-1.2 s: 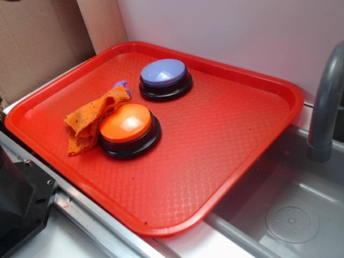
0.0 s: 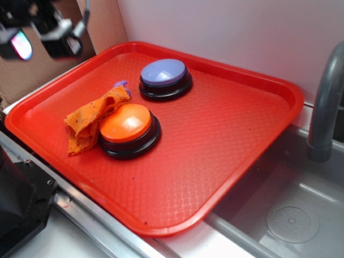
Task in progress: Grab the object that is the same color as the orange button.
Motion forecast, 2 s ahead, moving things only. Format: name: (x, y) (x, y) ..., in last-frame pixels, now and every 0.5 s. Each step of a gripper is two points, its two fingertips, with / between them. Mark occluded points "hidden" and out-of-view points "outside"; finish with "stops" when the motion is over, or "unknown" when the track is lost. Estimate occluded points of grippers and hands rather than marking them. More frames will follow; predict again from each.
robot's right gripper: (29, 57)/(69, 55) (55, 107)/(95, 93) (71, 128)/(105, 111) (78, 130)/(99, 118) (83, 120)/(97, 115)

